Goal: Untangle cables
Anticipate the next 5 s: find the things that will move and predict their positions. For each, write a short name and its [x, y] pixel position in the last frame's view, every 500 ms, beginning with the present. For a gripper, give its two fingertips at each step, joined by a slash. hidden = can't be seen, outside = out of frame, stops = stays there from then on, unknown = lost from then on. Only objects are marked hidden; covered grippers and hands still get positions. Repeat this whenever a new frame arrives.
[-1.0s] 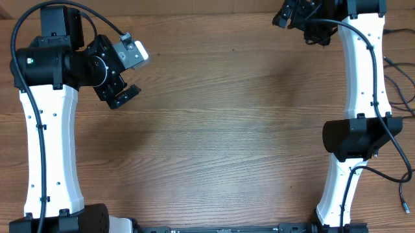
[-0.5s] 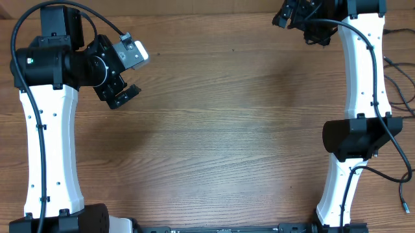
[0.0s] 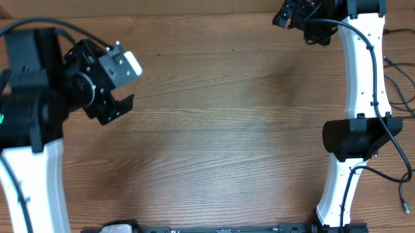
robot's left gripper: [107, 57]/[132, 96] [93, 77]/[126, 120] [104, 101]/[143, 130] [110, 119]/[152, 133] [113, 129]/[147, 132] [111, 138]/[143, 135] stops
robot's right gripper: [275, 23]/[304, 36] [275, 23]/[304, 36] [275, 23]/[304, 36] [275, 23]/[304, 36] [275, 23]/[304, 36] [275, 23]/[304, 36] [275, 23]/[304, 36] [275, 23]/[304, 36] [269, 25]/[298, 36] [241, 19]/[273, 24] [248, 38]/[279, 42]

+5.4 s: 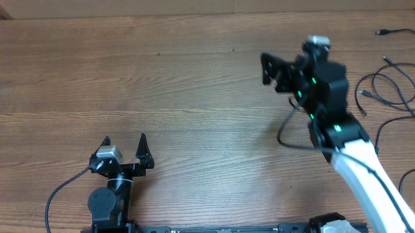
robot's right gripper: [267, 59]/[297, 61] [307, 97]/[337, 100] [303, 124]/[332, 126] [306, 128]/[336, 130] [306, 128]/[336, 130] [306, 128]/[336, 130] [306, 128]/[337, 130] [299, 132]/[335, 127] stops

